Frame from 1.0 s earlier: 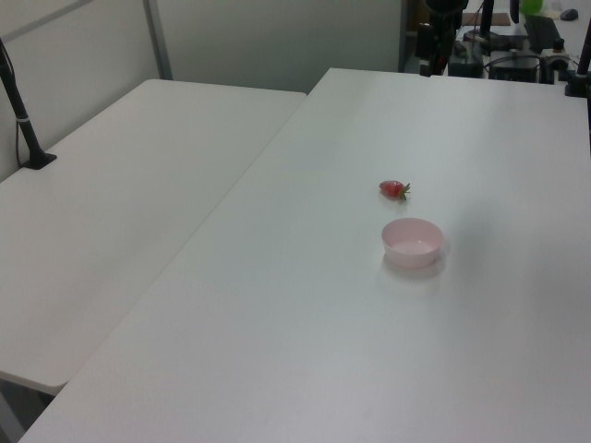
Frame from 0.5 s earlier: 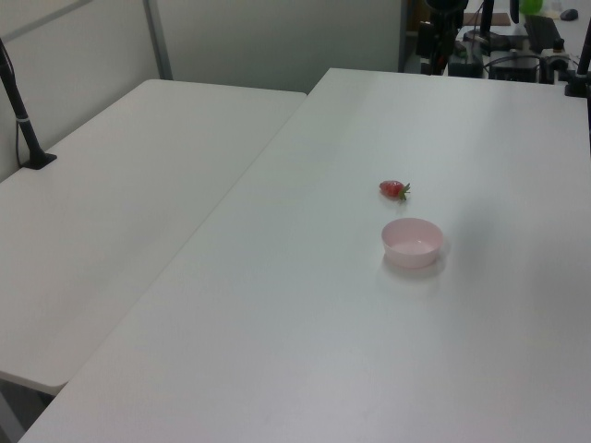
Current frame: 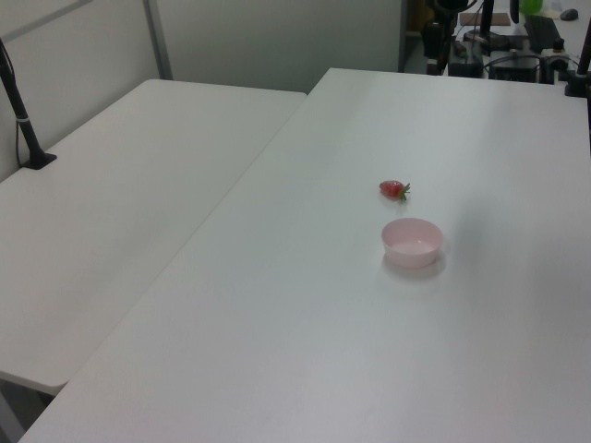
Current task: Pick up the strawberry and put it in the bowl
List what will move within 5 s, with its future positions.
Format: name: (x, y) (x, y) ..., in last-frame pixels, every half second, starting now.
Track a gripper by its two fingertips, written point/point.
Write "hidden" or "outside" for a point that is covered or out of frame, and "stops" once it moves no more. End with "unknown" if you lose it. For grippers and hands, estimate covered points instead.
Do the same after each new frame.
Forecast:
red strawberry: (393, 190) (393, 190) (393, 190) (393, 190) (393, 190) (394, 190) (386, 175) (399, 177) (409, 238) stops
gripper: (444, 55)/(433, 75) (456, 75)/(444, 95) (438, 126)/(421, 142) (416, 156)/(392, 171) (408, 176)/(383, 191) (404, 189)/(387, 199) (390, 179)/(378, 185) (406, 178)/(397, 187) (417, 220)/(409, 234) (414, 201)/(397, 225) (438, 121)/(416, 143)

